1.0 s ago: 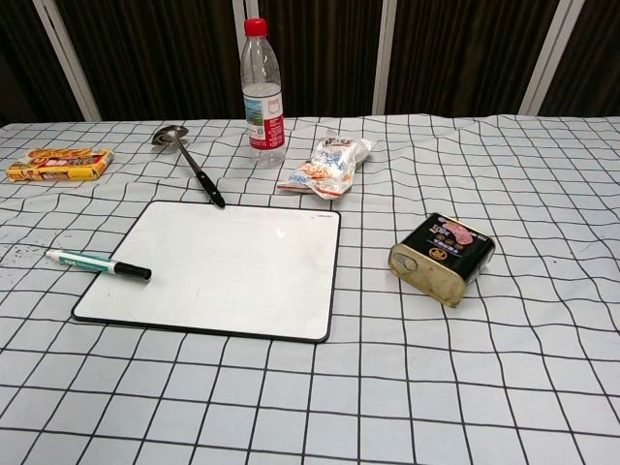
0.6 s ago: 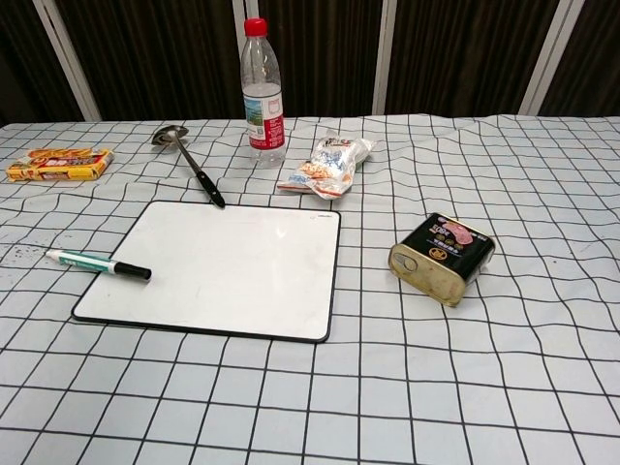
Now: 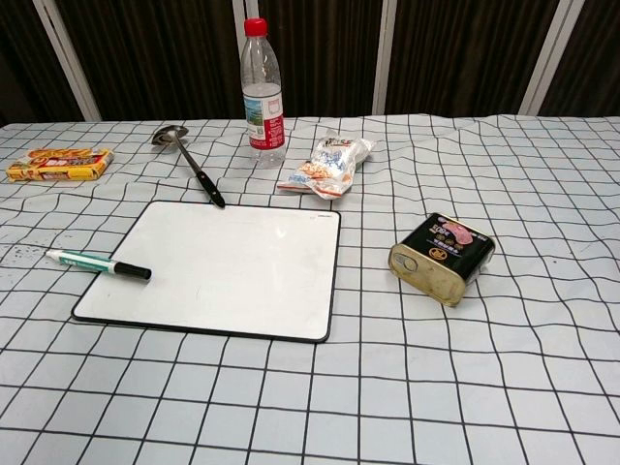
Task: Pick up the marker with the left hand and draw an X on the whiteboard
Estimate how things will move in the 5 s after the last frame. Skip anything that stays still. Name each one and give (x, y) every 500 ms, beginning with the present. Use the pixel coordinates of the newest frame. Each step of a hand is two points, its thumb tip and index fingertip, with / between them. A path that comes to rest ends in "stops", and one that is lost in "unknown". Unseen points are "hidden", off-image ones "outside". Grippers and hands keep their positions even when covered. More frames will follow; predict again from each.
green and white marker with black cap: (99, 264) (99, 264) (103, 264) (102, 263) (134, 218) (228, 190) (266, 208) (270, 222) (248, 215) (227, 190) (260, 196)
five-fingered robot hand with orange thumb: outside (13, 260)/(38, 224) (91, 268)/(108, 245) (100, 273)/(108, 256) (132, 230)/(135, 209) (230, 203)/(214, 196) (268, 222)/(259, 204) (270, 235)/(265, 215) (248, 226)/(243, 209) (228, 202)/(221, 186) (261, 207)/(255, 191)

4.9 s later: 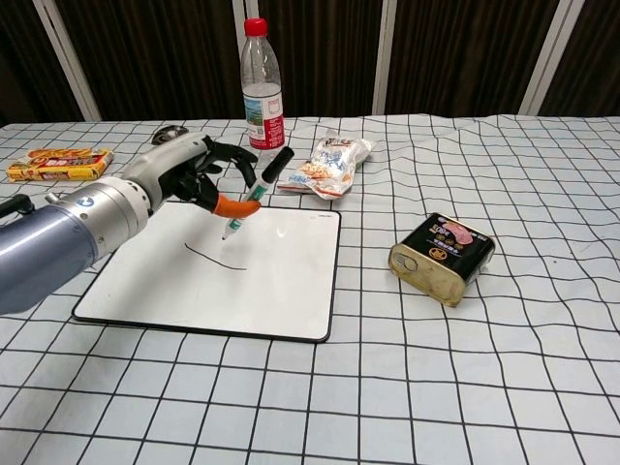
green and white marker with black cap: (258, 193) (268, 208) (243, 229) (190, 226) (225, 188) (255, 200) (268, 212) (270, 206) (246, 166) (136, 195) (78, 231)
five-fingered robot hand with orange thumb: (259, 204)/(253, 188) (269, 218)/(263, 202) (245, 238)/(240, 222) (193, 235)/(186, 218) (227, 200)/(221, 182) (258, 211)/(250, 193) (271, 223)/(263, 205) (273, 217)/(265, 200) (249, 178)/(242, 159) (134, 205)/(136, 187) (74, 241)/(77, 222)

